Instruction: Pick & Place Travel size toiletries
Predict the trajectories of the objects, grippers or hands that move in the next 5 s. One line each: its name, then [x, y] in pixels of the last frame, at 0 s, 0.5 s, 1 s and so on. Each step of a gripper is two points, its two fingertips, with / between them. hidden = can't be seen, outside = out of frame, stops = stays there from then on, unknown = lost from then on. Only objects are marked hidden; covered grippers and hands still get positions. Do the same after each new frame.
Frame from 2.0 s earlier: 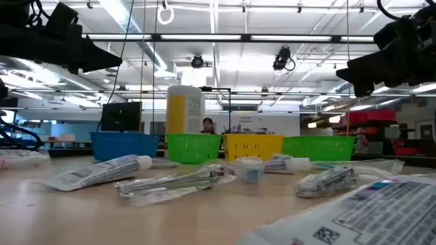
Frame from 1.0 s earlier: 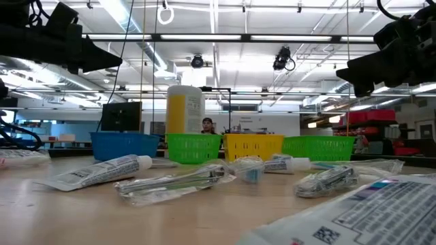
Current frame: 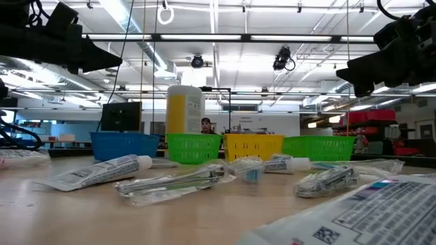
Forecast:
robot's left gripper: [120, 63]/[122, 61] [120, 63]/[122, 61] [120, 63]/[122, 61] [120, 63]/[122, 61] [120, 63]/[122, 61] [120, 63]/[122, 61] [123, 58]/[123, 54] [123, 56]/[122, 50] [123, 56]/[122, 51] [126, 74]/[129, 67] [144, 38]/[147, 31]
robot's right gripper: [347, 66]/[336, 75] [347, 66]/[336, 75] [347, 66]/[336, 75] [347, 66]/[336, 75] [347, 66]/[336, 75] [347, 67]/[336, 75] [346, 49]/[335, 62] [346, 47]/[335, 59] [331, 59]/[327, 69] [324, 59]/[325, 68] [298, 22]/[296, 32]

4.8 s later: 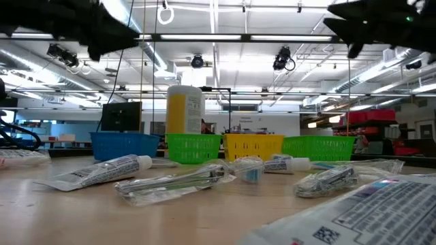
wrapped pink toothbrush: [15, 159] [15, 159] [15, 159] [15, 159] [15, 159] [11, 160] [33, 149] [64, 145] [95, 141] [126, 137] [126, 139]
robot's left gripper: [140, 42]/[141, 35] [147, 52]/[149, 46] [80, 101]/[90, 98] [31, 121]/[44, 121] [11, 157]/[28, 158] [16, 167]/[21, 167] [48, 152]/[50, 152] [136, 96]/[137, 96] [153, 95]/[155, 95] [145, 122]/[146, 122] [142, 127]/[144, 126]
robot's right gripper: [322, 11]/[319, 23] [276, 61]/[276, 68] [269, 77]/[272, 78] [267, 73]/[271, 74] stops

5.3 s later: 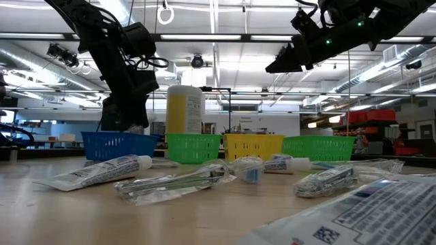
wrapped blue toothbrush: [334, 165] [334, 165] [334, 165] [334, 165] [329, 165] [325, 165] [312, 160] [291, 130] [232, 77] [194, 84] [191, 85]
robot's left gripper: [144, 126]/[146, 126] [138, 129]/[142, 129] [148, 115]/[154, 114] [173, 85]/[176, 83] [173, 84]/[176, 82] [173, 84]/[176, 83] [172, 85]/[176, 83] [180, 79]/[182, 76] [195, 66]/[197, 55] [199, 88]/[202, 75] [200, 87]/[202, 73]
robot's right gripper: [266, 71]/[269, 72] [266, 71]/[269, 72] [265, 71]/[268, 75] [270, 55]/[268, 66] [321, 134]/[320, 141] [328, 175]/[327, 177] [330, 180]/[329, 179] [311, 133]/[310, 133] [251, 82]/[250, 80] [209, 82]/[208, 80] [212, 85]/[211, 83]

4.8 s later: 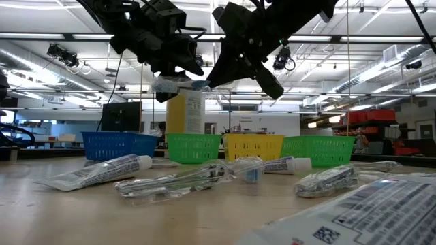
wrapped blue toothbrush: [191, 84] [190, 85] [188, 86] [181, 87] [157, 89] [143, 112] [135, 131] [130, 137] stops
robot's left gripper: [200, 88]/[202, 74] [200, 87]/[202, 74] [200, 83]/[201, 78] [196, 93]/[197, 90] [185, 93]/[187, 90] [156, 117]/[157, 116] [143, 128]/[146, 127] [133, 135]/[136, 135] [136, 130]/[142, 131] [149, 113]/[154, 113] [150, 113]/[155, 112]
robot's right gripper: [211, 85]/[210, 84] [204, 77]/[203, 75] [205, 78]/[204, 76] [208, 82]/[206, 76] [235, 84]/[234, 79] [246, 76]/[246, 75] [240, 76]/[239, 75] [240, 76]/[239, 75] [235, 71]/[237, 72] [236, 70]/[235, 73] [234, 117]/[235, 123]

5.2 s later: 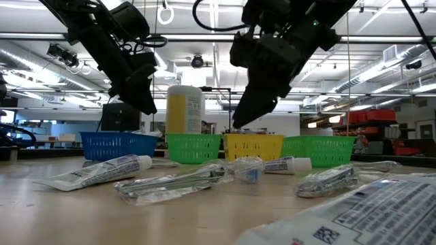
wrapped blue toothbrush: [237, 169] [237, 169] [234, 169] [234, 169] [234, 169] [236, 169] [244, 167] [251, 166] [245, 140] [264, 58] [248, 61]
robot's left gripper: [150, 113]/[155, 112] [149, 113]/[154, 112] [148, 114]/[154, 113] [149, 113]/[154, 113] [148, 114]/[154, 113] [149, 113]/[155, 112] [150, 112]/[156, 111] [151, 112]/[156, 111] [151, 112]/[156, 111] [156, 110]/[161, 108] [190, 72]/[191, 64]
robot's right gripper: [237, 120]/[236, 127] [231, 144]/[233, 150] [232, 161]/[236, 164] [235, 132]/[240, 138] [227, 122]/[243, 133] [209, 142]/[226, 150] [218, 167]/[235, 170] [230, 176]/[233, 176] [221, 136]/[223, 137] [247, 50]/[248, 50] [236, 45]/[237, 47]

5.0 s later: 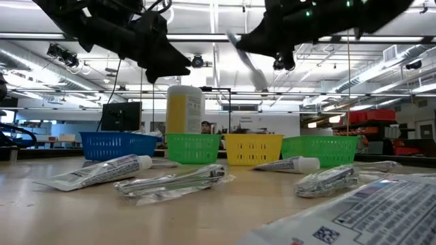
wrapped blue toothbrush: [248, 61] [227, 44] [209, 36] [204, 36] [205, 39] [206, 42] [203, 48] [177, 74] [132, 111] [130, 121] [129, 130]
robot's left gripper: [190, 72]/[191, 64] [198, 45]/[198, 35] [198, 47]/[198, 37] [199, 44]/[199, 29] [214, 50]/[215, 36] [213, 49]/[213, 47] [212, 53]/[213, 51] [183, 85]/[183, 84] [132, 120]/[133, 119] [125, 132]/[127, 131] [129, 123]/[135, 121]
robot's right gripper: [236, 45]/[237, 47] [220, 32]/[221, 34] [199, 24]/[200, 25] [198, 23]/[199, 25] [198, 27]/[199, 28] [199, 31]/[200, 33] [197, 37]/[200, 41] [212, 58]/[218, 65] [215, 62]/[220, 68] [215, 62]/[220, 68] [216, 67]/[221, 73]

